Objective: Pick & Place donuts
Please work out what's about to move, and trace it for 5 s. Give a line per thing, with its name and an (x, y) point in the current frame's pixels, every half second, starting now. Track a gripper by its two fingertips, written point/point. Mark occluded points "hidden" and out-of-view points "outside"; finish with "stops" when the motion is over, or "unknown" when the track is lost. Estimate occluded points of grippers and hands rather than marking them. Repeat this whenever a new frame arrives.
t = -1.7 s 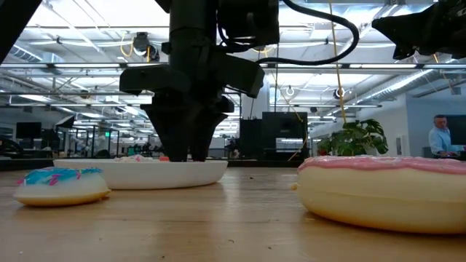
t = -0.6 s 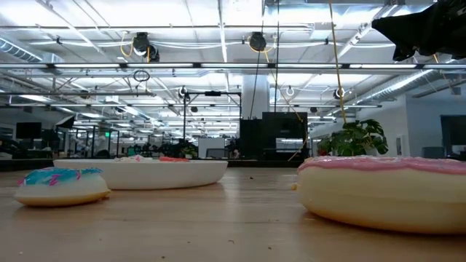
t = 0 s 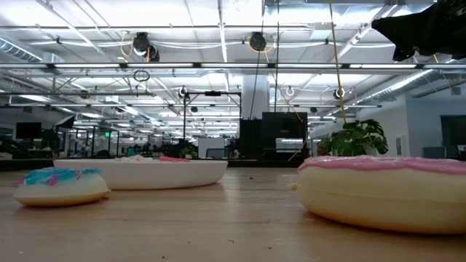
small blue-frosted donut: (62, 187) (62, 187) (62, 187) (62, 187) (62, 187) (61, 187) (61, 188) (65, 191) (70, 192) (110, 153) (151, 118)
robot's left gripper: outside (116, 104)/(29, 109) (99, 126)/outside (109, 139)/(2, 160) (123, 147)/(24, 162) (107, 156)/outside (129, 190)/(42, 211) (111, 199)/outside (116, 203)/(2, 223) (132, 146)/(99, 150) (165, 97)/(158, 96)
robot's right gripper: (373, 24)/(373, 24) (373, 26)/(373, 26) (373, 26)/(373, 26) (373, 29)/(373, 29) (372, 32)/(372, 32) stops

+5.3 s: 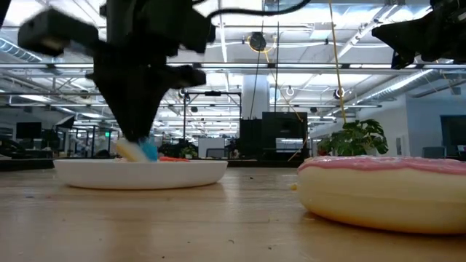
small blue-frosted donut: (136, 152) (139, 160) (140, 162) (141, 163) (142, 165) (143, 167) (145, 168) (146, 169) hidden (149, 169) (149, 169)
robot's left gripper: (140, 145)/(133, 145) (140, 161)/(111, 164) (175, 119)/(130, 115) (141, 138)/(140, 138) (152, 146)/(144, 147) (138, 168)/(126, 171) (150, 161)/(138, 164) (155, 162)/(143, 165) (152, 178)/(140, 182) (167, 142)/(157, 144) (143, 50)/(135, 47)

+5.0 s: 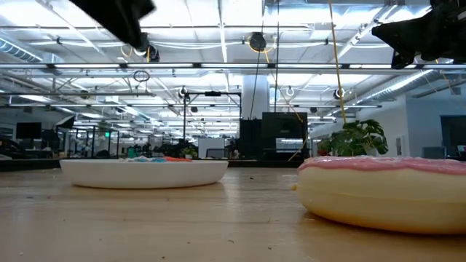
robot's left gripper: (143, 50)/(135, 47) (123, 35)/(123, 35) (121, 62)/(121, 62) (122, 58)/(122, 57) (123, 59)/(123, 58) (123, 59)/(123, 58) (123, 61)/(123, 61) (123, 53)/(123, 52) (123, 59)/(123, 59) stops
robot's right gripper: (374, 31)/(374, 31) (374, 29)/(374, 29) (372, 36)/(372, 36) (370, 48)/(370, 48) (371, 27)/(370, 27) outside outside outside outside (321, 67)/(308, 79) (332, 102)/(293, 121)

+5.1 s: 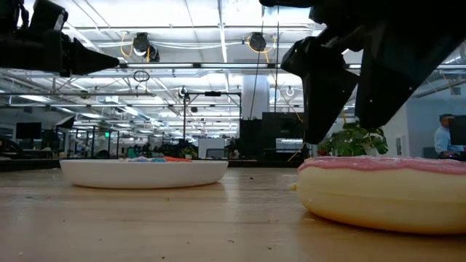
large pink-frosted donut: (390, 194) (389, 193) (371, 172) (330, 93) (361, 99) (372, 154) (367, 158) (369, 161) (366, 165) stops
robot's right gripper: (333, 106)/(294, 124) (342, 168)/(301, 169) (316, 185)/(298, 181) (288, 72)/(286, 74) (341, 99)/(341, 100) (349, 154)/(349, 154) (341, 154)/(341, 154) (344, 149)/(344, 150) (343, 110)/(341, 118) (370, 21)/(357, 39) (426, 52)/(406, 66)

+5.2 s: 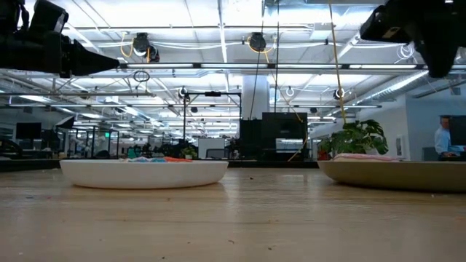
large blue-frosted donut: hidden hidden hidden hidden hidden (460, 78) (446, 115) (433, 152) (434, 154) (438, 161) (441, 165)
robot's right gripper: (455, 42)/(429, 60) outside/(460, 60) outside outside outside outside (400, 101)/(398, 101) (405, 151)/(403, 151) (408, 153)/(407, 153) (415, 158)/(414, 158) (413, 170)/(409, 170)

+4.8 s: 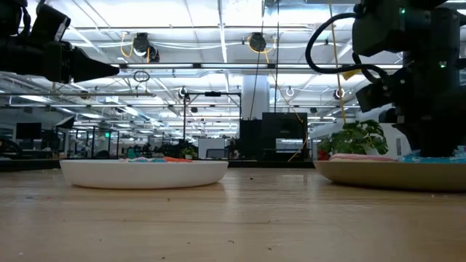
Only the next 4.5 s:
large blue-frosted donut: (441, 165) (440, 164) (436, 156) (440, 164) stops
robot's right gripper: (413, 168)/(412, 168) (418, 166)/(406, 164) (410, 153)/(394, 153) (420, 141)/(398, 143) (380, 84)/(363, 100) (394, 41)/(393, 42) (353, 6)/(353, 6) outside outside outside/(407, 110)

